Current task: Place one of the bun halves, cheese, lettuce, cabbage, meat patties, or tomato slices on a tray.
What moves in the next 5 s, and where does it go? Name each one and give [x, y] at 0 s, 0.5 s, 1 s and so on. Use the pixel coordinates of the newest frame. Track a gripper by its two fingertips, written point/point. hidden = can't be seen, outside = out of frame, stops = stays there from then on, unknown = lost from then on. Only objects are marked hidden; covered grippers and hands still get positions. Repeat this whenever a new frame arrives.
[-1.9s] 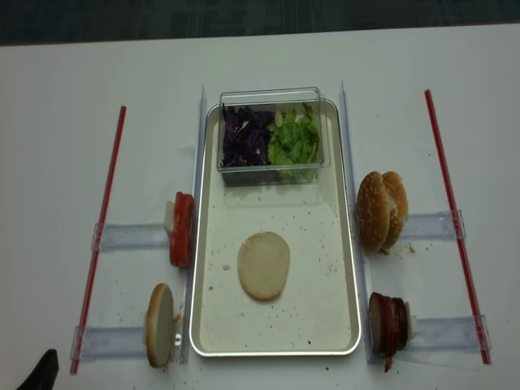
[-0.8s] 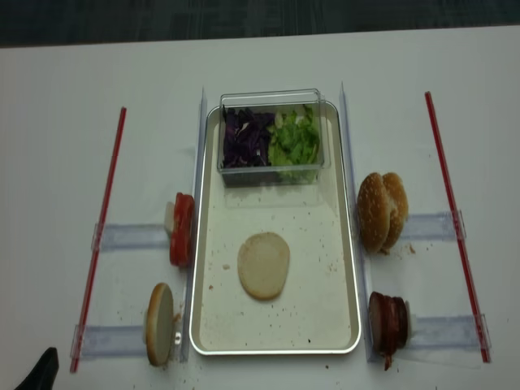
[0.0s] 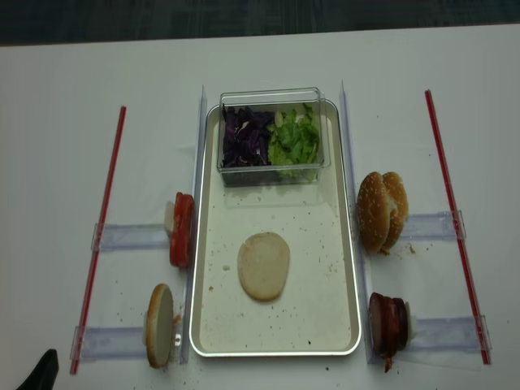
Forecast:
right gripper: outside outside [453, 75]/[507, 72] [444, 87]/[494, 84] [427, 105]/[473, 102] [406, 115]/[449, 109] [385, 124]/[425, 117] [350, 134]/[387, 122] [305, 144]/[341, 127] [285, 148]/[319, 130] [279, 149]/[313, 131]

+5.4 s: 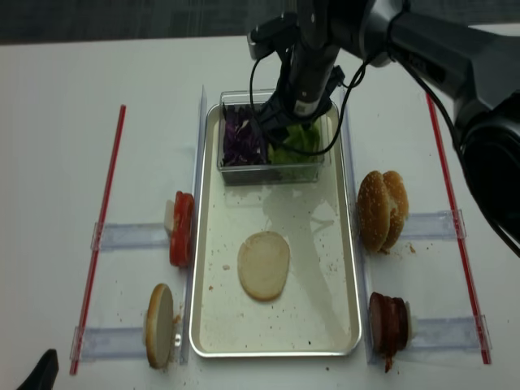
green lettuce leaf: [296, 140] [296, 140] [296, 141] [296, 143] [297, 143] [292, 126] [287, 109] [284, 100] [288, 125] [292, 150] [288, 197]
right gripper: [275, 149]/[309, 132] [279, 151]/[308, 135] [284, 152]/[307, 138] [292, 149]/[300, 144] [294, 148]/[299, 145] [290, 131]/[294, 128] [285, 114]/[290, 112] [283, 105]/[287, 103] [286, 130]/[291, 128] [290, 155]/[294, 153] [284, 201]/[288, 198]

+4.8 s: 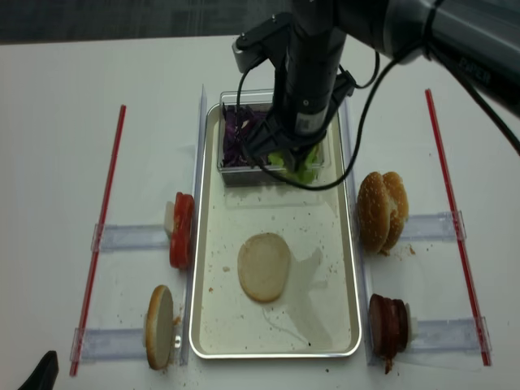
green lettuce leaf: [294, 165] [279, 235] [268, 256] [267, 252] [271, 257] [272, 262] [271, 267] stops
right gripper: [292, 171]/[297, 168] [273, 237]/[278, 233] [260, 256]/[265, 253] [259, 253]/[264, 250] [262, 260]/[267, 257] [265, 265]/[270, 262] [263, 271]/[272, 262] [256, 279]/[277, 256] [242, 293]/[288, 241] [243, 289]/[288, 235] [240, 264]/[284, 210]

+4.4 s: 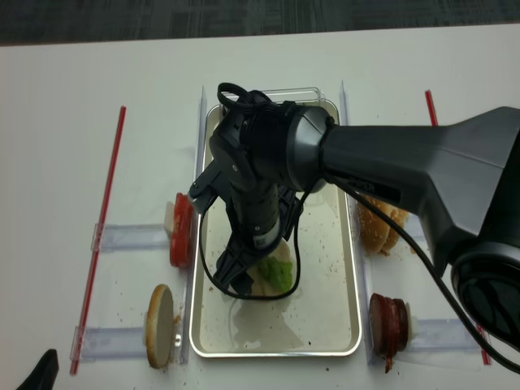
right gripper: [244, 294]/[288, 241] [241, 269]/[285, 215] [237, 244]/[281, 189] [247, 207]/[287, 157] [309, 139]/[346, 111] [373, 104]/[417, 86] [418, 91]/[463, 79] [443, 87]/[490, 78] [445, 74]/[494, 67] [462, 93]/[516, 88] outside

